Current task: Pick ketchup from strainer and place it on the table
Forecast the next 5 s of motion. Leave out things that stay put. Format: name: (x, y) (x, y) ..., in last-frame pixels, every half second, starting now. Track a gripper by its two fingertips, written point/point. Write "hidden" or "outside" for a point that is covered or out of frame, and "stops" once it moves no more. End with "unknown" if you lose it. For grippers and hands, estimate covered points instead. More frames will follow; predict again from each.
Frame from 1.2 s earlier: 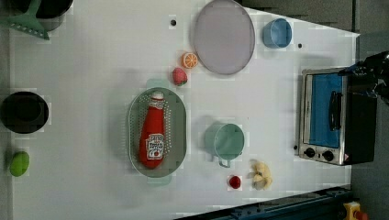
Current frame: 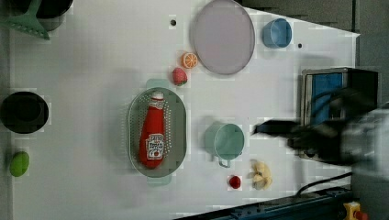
red ketchup bottle: (153, 133) (153, 133) (153, 133) (153, 133) (153, 133) (154, 132) (158, 131) (176, 124) (201, 115) (260, 85) (305, 67)
black robot gripper: (253, 130)/(288, 143) (191, 157)/(221, 166) (159, 166)/(181, 171) (147, 165)/(167, 166) (141, 157)/(162, 157) (138, 148)/(162, 147) (143, 146)/(164, 146) (157, 139)/(180, 142) (178, 131)/(204, 135) (238, 98)/(264, 103) (283, 77)/(309, 85)

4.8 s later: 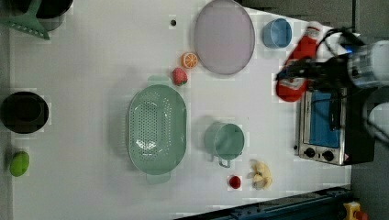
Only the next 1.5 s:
red ketchup bottle: (298, 65) (315, 71) (281, 93) (258, 104)
black robot gripper: (277, 76)/(302, 82) (294, 79)/(319, 89) (263, 100)/(286, 109) (250, 104)/(269, 116)

